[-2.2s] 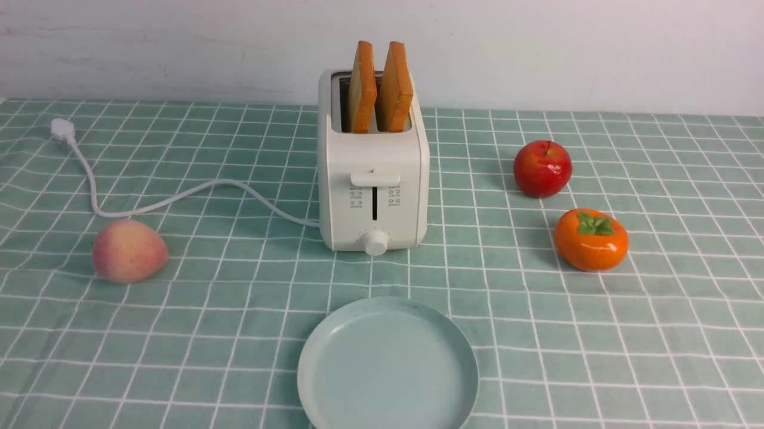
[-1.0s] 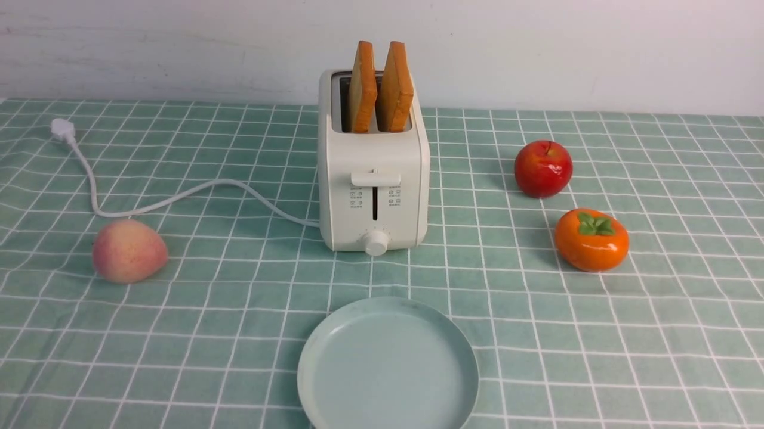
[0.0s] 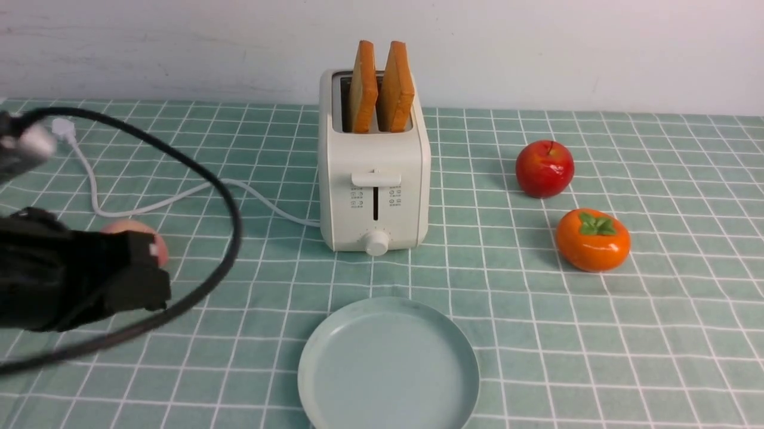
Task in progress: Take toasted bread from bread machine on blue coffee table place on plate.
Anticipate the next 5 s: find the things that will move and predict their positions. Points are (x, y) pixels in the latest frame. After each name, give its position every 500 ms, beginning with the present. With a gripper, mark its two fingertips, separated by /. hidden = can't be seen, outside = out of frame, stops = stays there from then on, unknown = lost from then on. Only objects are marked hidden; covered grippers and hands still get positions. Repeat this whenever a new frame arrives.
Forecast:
toasted bread slice: (362, 91) (362, 91) (362, 91) (357, 90) (360, 49) (358, 191) (388, 324) (382, 362) (377, 368) (372, 374) (372, 374)
robot's left gripper: (164, 288)/(164, 288) (292, 185)/(292, 185) (342, 66)/(356, 64) (343, 90)/(384, 86) (356, 48)/(363, 47) (338, 112)/(347, 111) (372, 316)/(379, 313) (328, 339)/(360, 332) (237, 275)/(238, 275) (136, 318)/(136, 318) (106, 405)/(106, 405)
robot's right gripper: outside outside outside outside outside outside outside outside outside (581, 69)/(590, 70) (416, 75)/(453, 78)

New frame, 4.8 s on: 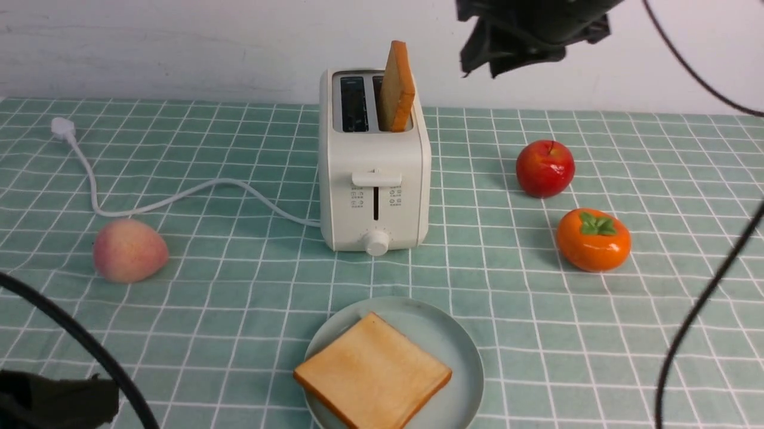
toasted bread slice: (396, 91) (398, 91) (402, 63) (534, 106) (440, 276) (377, 352) (391, 365) stops
robot's left gripper: (109, 395)/(109, 395) (101, 405)/(101, 405) (90, 402)/(90, 402) (81, 381)/(81, 381) (85, 347)/(85, 347) (84, 372)/(84, 372) (91, 377)/(91, 377) (91, 379)/(91, 379) (94, 347)/(94, 347) (93, 343)/(93, 343) (6, 368)/(6, 368)
robot's right gripper: (462, 65)/(488, 67) (394, 83)/(433, 89) (419, 44)/(425, 45) outside (481, 284)/(486, 285) (409, 320)/(414, 323) (433, 309)/(458, 310) (608, 114)/(615, 113) outside outside outside

